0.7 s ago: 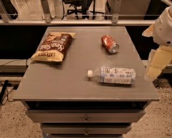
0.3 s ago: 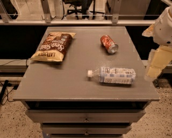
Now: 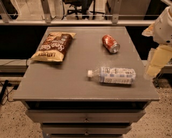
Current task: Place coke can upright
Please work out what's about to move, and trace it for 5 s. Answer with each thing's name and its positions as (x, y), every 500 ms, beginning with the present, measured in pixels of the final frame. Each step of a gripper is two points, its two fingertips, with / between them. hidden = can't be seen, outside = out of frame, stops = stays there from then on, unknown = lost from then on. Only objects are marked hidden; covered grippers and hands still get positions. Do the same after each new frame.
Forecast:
robot gripper: (147, 78)/(143, 34) (136, 66)/(137, 30) (125, 58)/(131, 27) (114, 52)/(125, 25) (106, 46)/(121, 24) (98, 40)/(118, 25) (91, 37)/(117, 28) (92, 39)/(118, 30) (93, 40)/(119, 33) (94, 43)/(120, 35) (97, 46)/(120, 38)

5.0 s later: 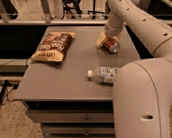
red coke can: (111, 44) (115, 40) (119, 36) (123, 33) (125, 30) (123, 30) (123, 31) (124, 33) (123, 36) (122, 39) (122, 41)
robot gripper: (97, 46)/(120, 38) (104, 42)/(120, 35) (109, 37)/(119, 31) (113, 32)/(119, 27) (115, 29)/(119, 23) (114, 28)/(118, 23) (115, 29)/(119, 24) (117, 31)/(120, 25) (117, 34)/(121, 28) (117, 37)/(121, 31) (117, 40)/(122, 32)

